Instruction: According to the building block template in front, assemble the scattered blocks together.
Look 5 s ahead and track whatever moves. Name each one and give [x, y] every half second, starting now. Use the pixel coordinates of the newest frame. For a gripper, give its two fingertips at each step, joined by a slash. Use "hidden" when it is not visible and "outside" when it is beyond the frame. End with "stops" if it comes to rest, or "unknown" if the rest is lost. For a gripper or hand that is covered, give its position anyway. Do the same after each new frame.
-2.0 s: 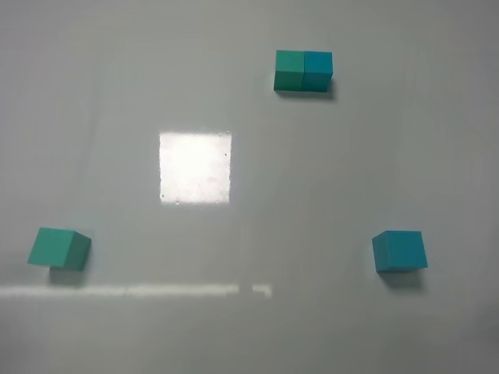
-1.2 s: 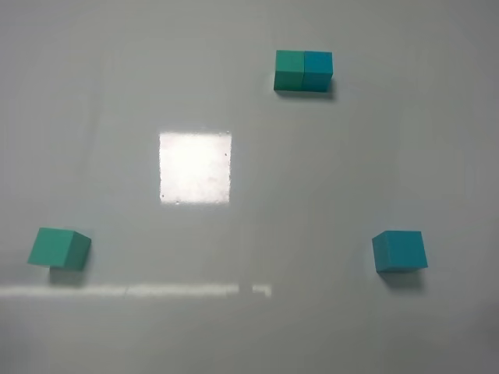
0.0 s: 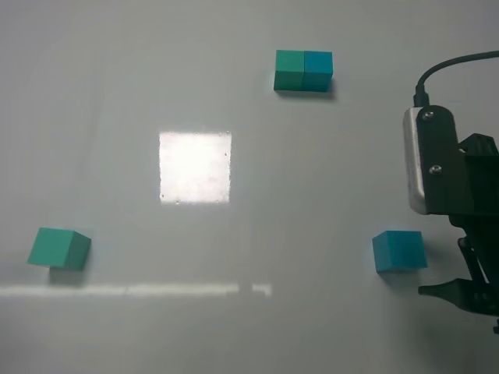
blue cube: [400, 251] [400, 251] [400, 251] [393, 198] [360, 200] [326, 203] [309, 204] stops
right gripper: [417, 204]/[419, 290] [397, 210]/[400, 289] [390, 229]/[393, 278] [386, 177]/[385, 224] [353, 178]/[352, 231] [320, 179]/[319, 239] [342, 151]/[327, 219] [388, 118]/[356, 192] outside outside outside

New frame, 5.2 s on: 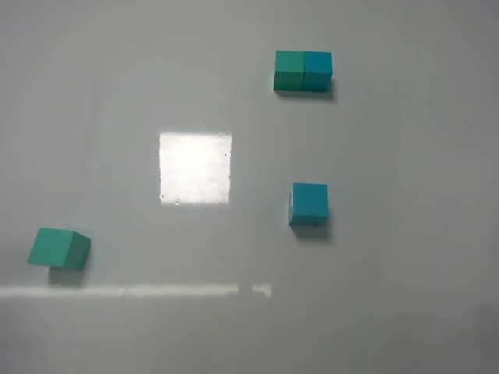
green cube: [59, 249] [59, 249] [59, 249] [59, 249] [59, 249] [59, 249] [103, 233] [171, 208] [234, 192] [264, 189] [276, 199]
left gripper: outside outside outside [53, 217]/[37, 282] [63, 220]/[48, 283] [67, 228]/[56, 276] [107, 215]/[98, 256] [172, 190]/[164, 231] [236, 174]/[229, 216] [268, 171]/[263, 213] [283, 179]/[277, 220]

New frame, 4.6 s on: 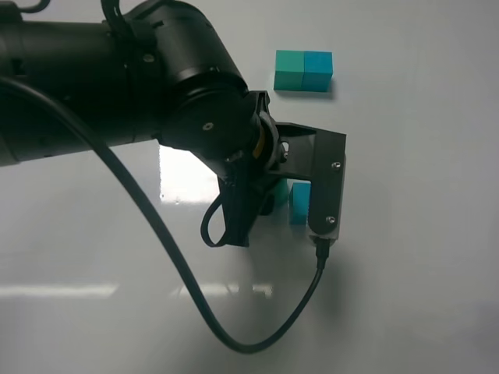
blue cube: [309, 204] [311, 208] [314, 211] [317, 212] [318, 213] [313, 201] [303, 181] [295, 161] [297, 165] stops
green cube: [270, 188] [277, 202] [280, 207] [282, 210] [283, 211] [278, 200] [270, 180] [262, 162] [263, 166] stops
left gripper: [273, 170]/[268, 212] [285, 181]/[279, 222] [286, 188]/[283, 229] [300, 187]/[299, 243] [312, 186]/[312, 253] [306, 177]/[307, 239] [295, 161]/[296, 214] [284, 145]/[285, 190] [284, 148]/[288, 194] [284, 144]/[291, 203] [286, 132]/[294, 203]

